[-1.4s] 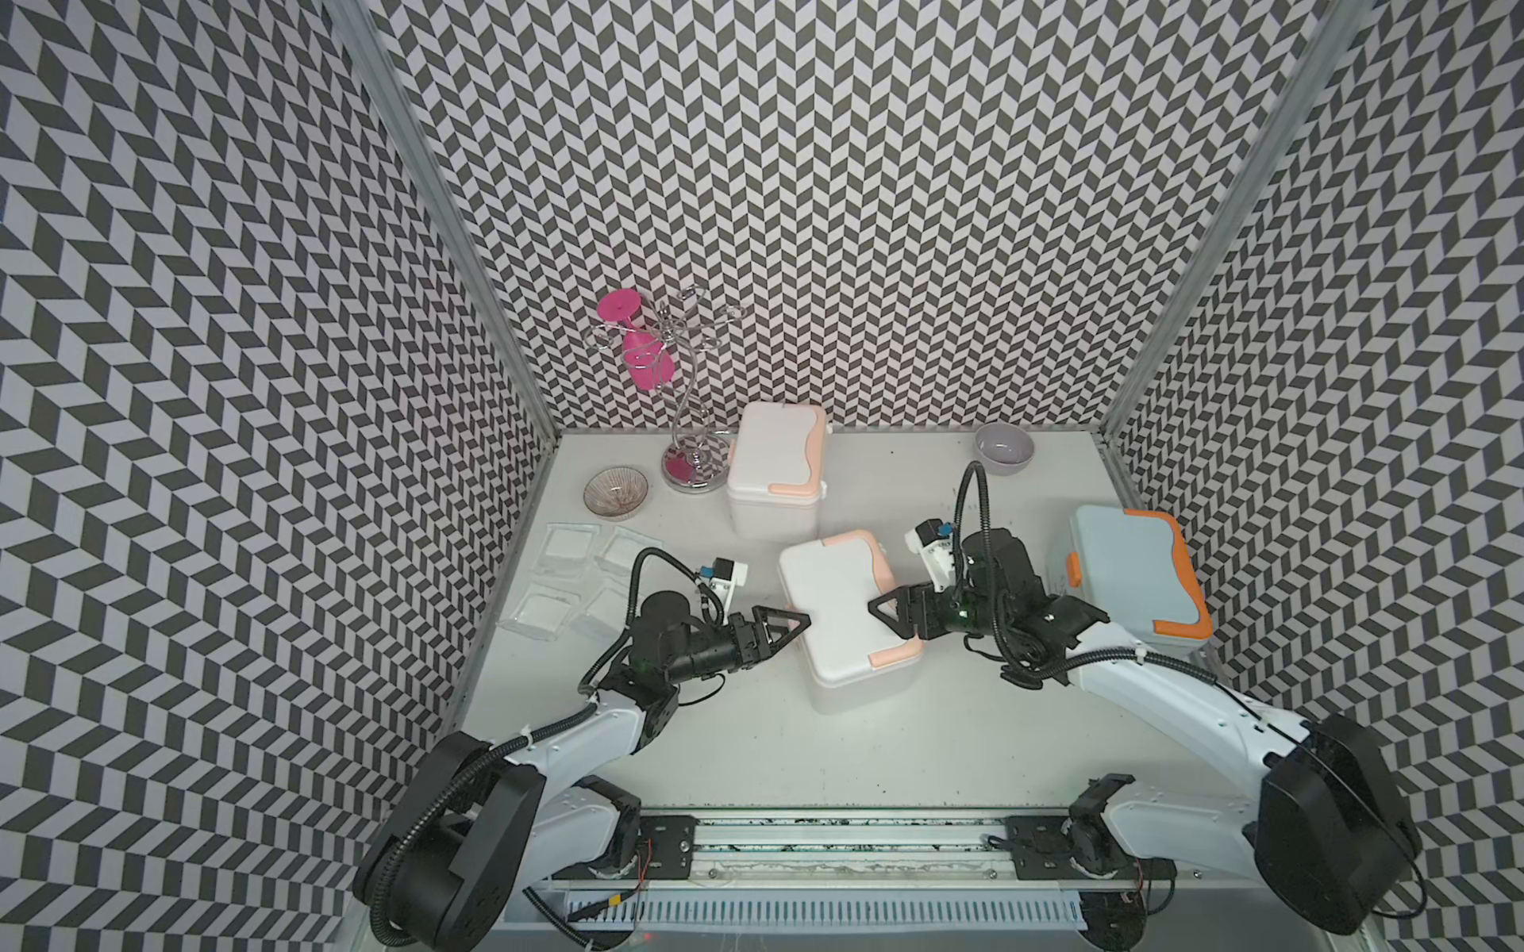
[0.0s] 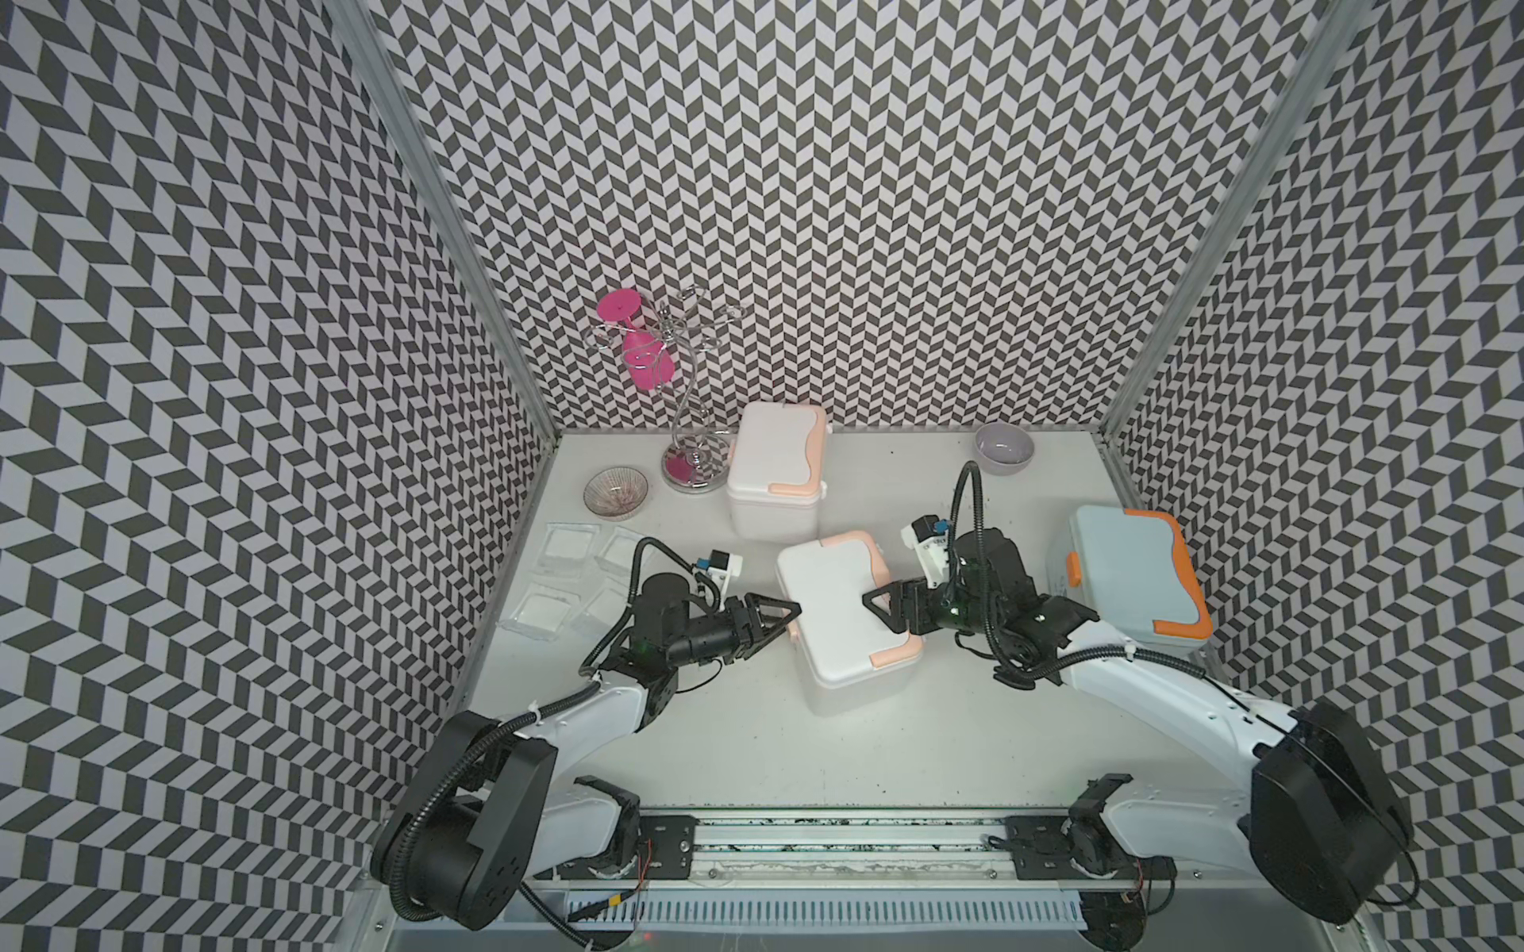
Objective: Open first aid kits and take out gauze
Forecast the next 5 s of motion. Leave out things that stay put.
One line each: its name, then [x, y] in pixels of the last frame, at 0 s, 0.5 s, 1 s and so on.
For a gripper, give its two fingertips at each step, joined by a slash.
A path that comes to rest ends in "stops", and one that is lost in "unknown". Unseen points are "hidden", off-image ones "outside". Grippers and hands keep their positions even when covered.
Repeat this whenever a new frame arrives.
robot's left gripper: [789, 623]/[800, 611] [784, 619]/[797, 608] [780, 623]/[804, 605] [787, 620]/[814, 602] [795, 604]/[827, 587] [786, 601]/[824, 588] [760, 619]/[796, 604] [738, 632]/[774, 614] [792, 591]/[833, 582] [796, 603]/[839, 586] [798, 603]/[841, 585]
robot's right gripper: [863, 601]/[893, 594] [864, 595]/[896, 588] [860, 596]/[891, 588] [859, 596]/[891, 589] [866, 597]/[899, 590] [870, 597]/[911, 591] [869, 597]/[909, 591] [869, 596]/[910, 590] [897, 593]/[939, 587] [893, 598]/[933, 592] [887, 604]/[925, 595]

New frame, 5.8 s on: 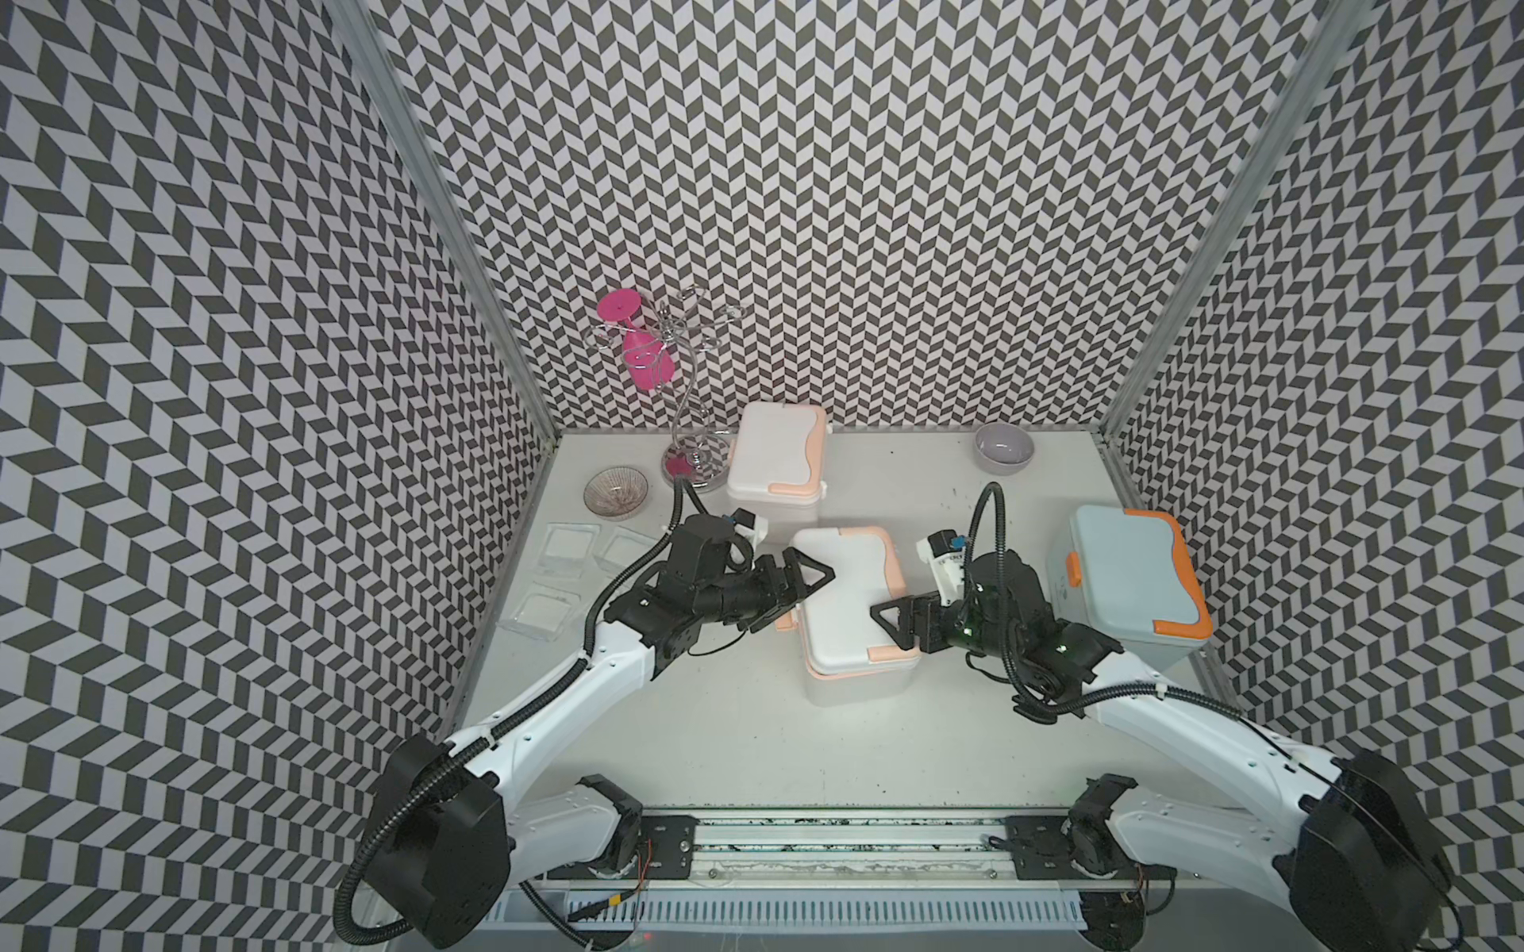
peach divided tray: [855, 607] [857, 607] [855, 607] [857, 607] [863, 607] [850, 615] [816, 633] stops
white gauze packet: hidden hidden [864, 578] [870, 576] [875, 576] [861, 583] [826, 595] [824, 595] stops
white gauze packet: hidden hidden [883, 635] [885, 634] [892, 631] [883, 634] [850, 652] stops
robot's left gripper: [800, 600]/[835, 575] [815, 589]/[845, 564] [864, 555]/[896, 534] [920, 537]/[959, 519] [937, 544]/[981, 530] [858, 565]/[900, 550] [816, 578]/[859, 560] [795, 599]/[837, 579] [790, 620]/[825, 602] [798, 607]/[812, 601] [795, 597]/[796, 596]
robot's right gripper: [870, 612]/[904, 604] [885, 586]/[930, 584] [919, 576]/[966, 567] [938, 585]/[982, 573] [940, 593]/[971, 584] [953, 588]/[973, 584] [952, 592]/[969, 592] [936, 587]/[962, 585] stops

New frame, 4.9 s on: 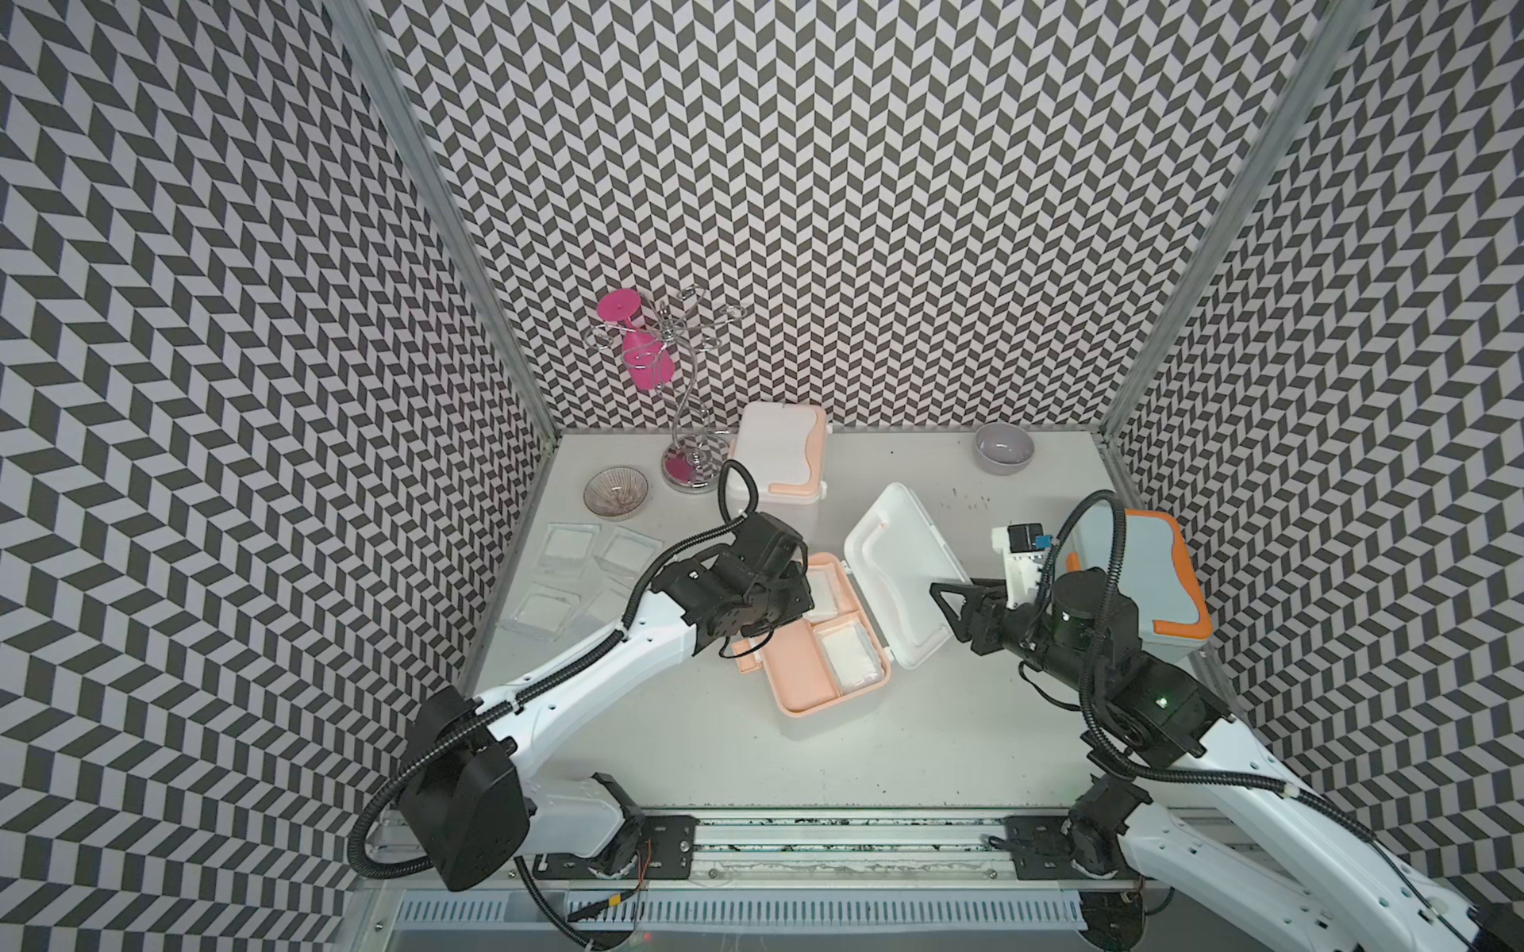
white gauze packet: [814, 590] hidden hidden hidden [514, 669] [514, 669] hidden [514, 669] stops
robot's left gripper: [800, 599]/[801, 598] [655, 590]/[655, 589] [508, 649]/[508, 647] [502, 679]/[502, 678] [507, 702]/[507, 701] [511, 705]/[520, 665] [588, 600]/[616, 552] [738, 650]/[776, 624] [800, 654]/[832, 638] [824, 649]/[832, 646] [821, 640]/[822, 640]
robot's right gripper: [930, 587]/[954, 583] [921, 592]/[953, 585] [911, 603]/[945, 595] [910, 608]/[944, 600] [908, 609]/[941, 601] [904, 608]/[938, 600] [904, 603]/[939, 595] [914, 595]/[950, 588] stops

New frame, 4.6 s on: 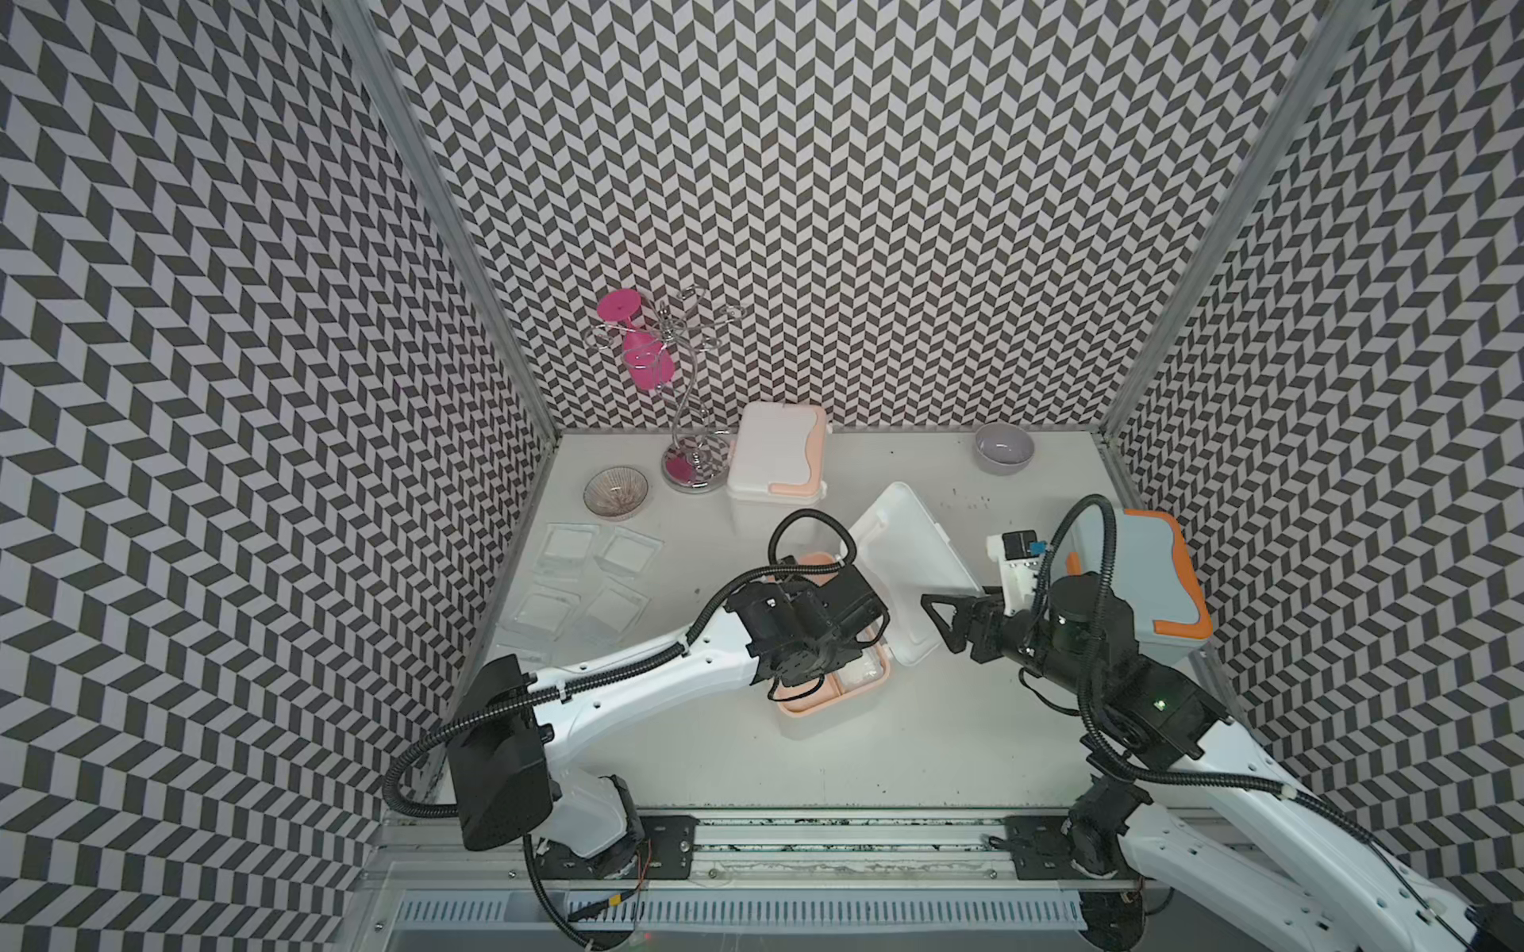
white gauze packet: [853, 657] [825, 640] [718, 624] [625, 666] [590, 680] stops
robot's left gripper: [826, 648]/[830, 647] [815, 635]/[816, 634] [685, 604]/[686, 603] [604, 667]/[604, 666] [567, 686]/[568, 685] [563, 686]/[563, 685] [551, 690]/[551, 689] [558, 694]/[558, 692] [556, 699]/[559, 691] [554, 677]/[568, 643] [670, 603]/[704, 577]

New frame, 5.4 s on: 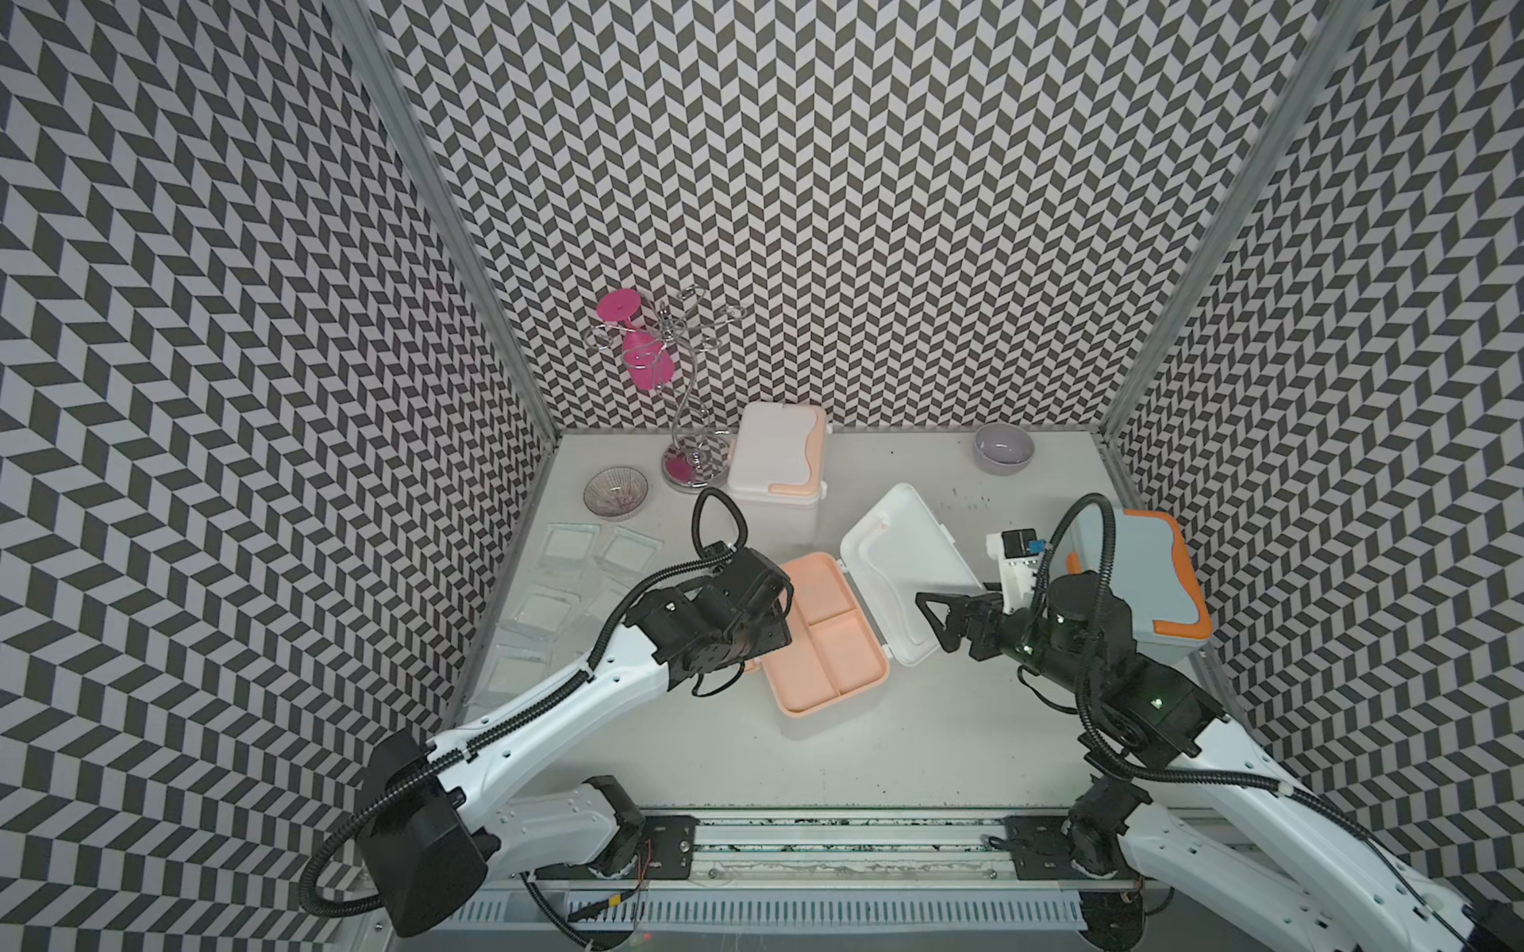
peach divided tray: [812, 633] [812, 633] [810, 633] [810, 633] [810, 630] [811, 628] [812, 628] [811, 627] [808, 620] [798, 605] [764, 571]
robot's left gripper: [738, 635]/[779, 620] [711, 597]/[749, 577] [717, 583]/[754, 564] [738, 602]/[774, 586] [742, 569]/[776, 552] [741, 556]/[778, 543] [790, 592]/[825, 585] [797, 599]/[809, 596] [799, 590]/[800, 590] [798, 579]/[800, 579] [762, 533]/[763, 532]
robot's right gripper: [918, 596]/[963, 587] [913, 593]/[963, 581] [911, 600]/[959, 587] [911, 607]/[958, 593] [906, 627]/[948, 609] [926, 621]/[972, 607] [934, 612]/[983, 602] stops

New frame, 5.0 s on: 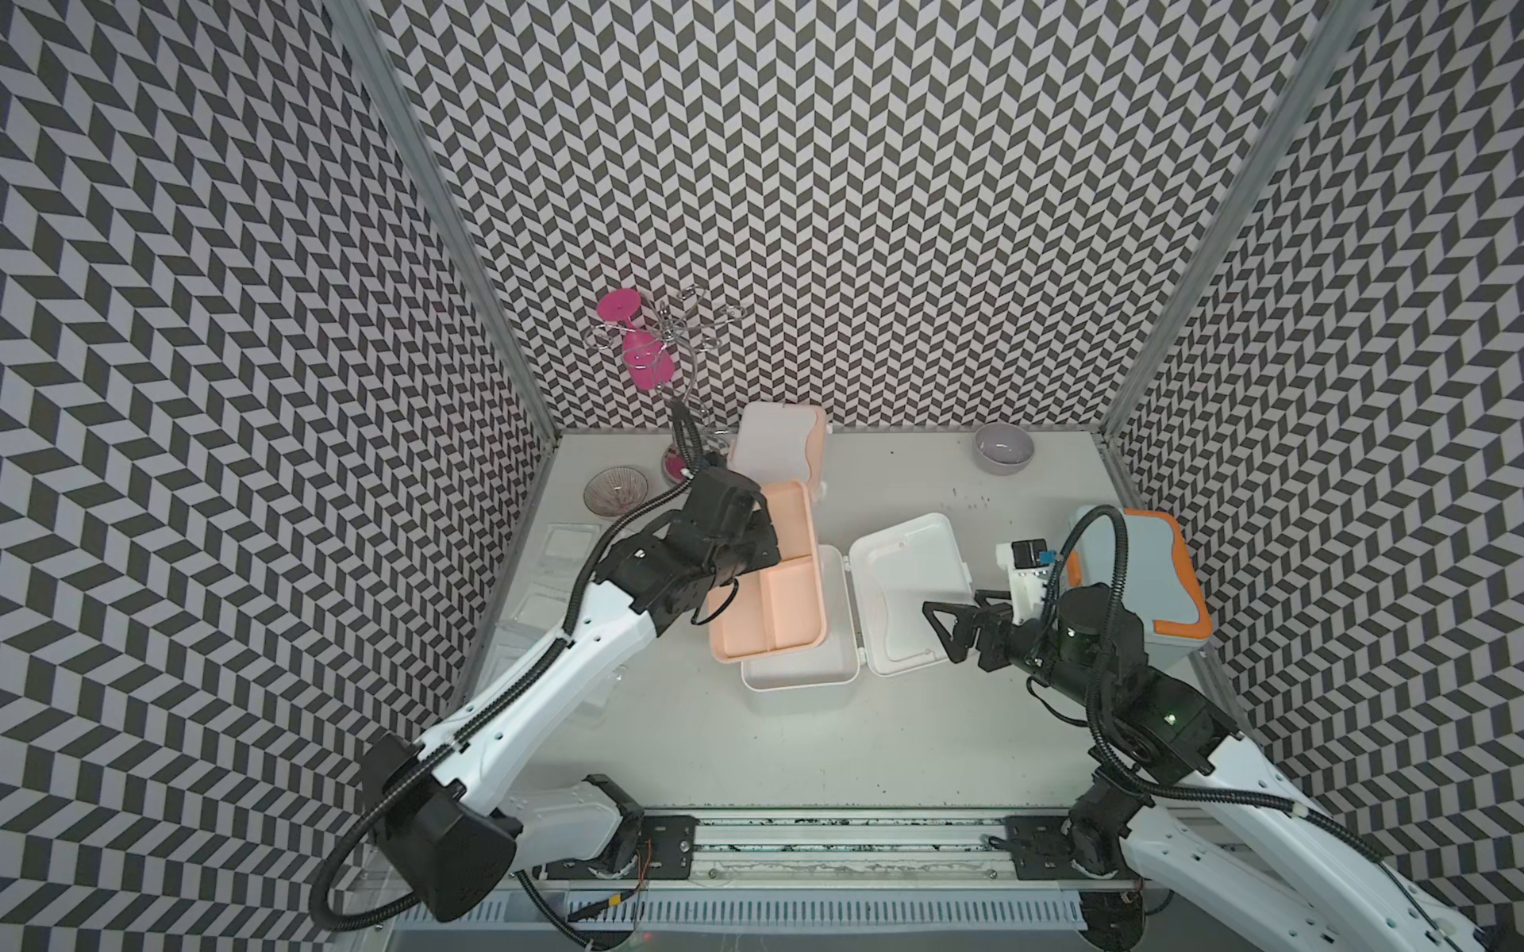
peach divided tray: [764, 571] [677, 573] [613, 573] [644, 569] [675, 565] [790, 589] [805, 610] [801, 616] stops
robot's left gripper: [762, 533]/[763, 532] [591, 507]/[592, 505] [587, 543]/[587, 542] [590, 537]/[591, 536] [629, 533]/[630, 532] [808, 555]/[809, 555] [799, 571]/[800, 571] [795, 582]/[797, 582] [788, 583]/[789, 583] [787, 590]/[789, 590] [784, 595]/[798, 592]

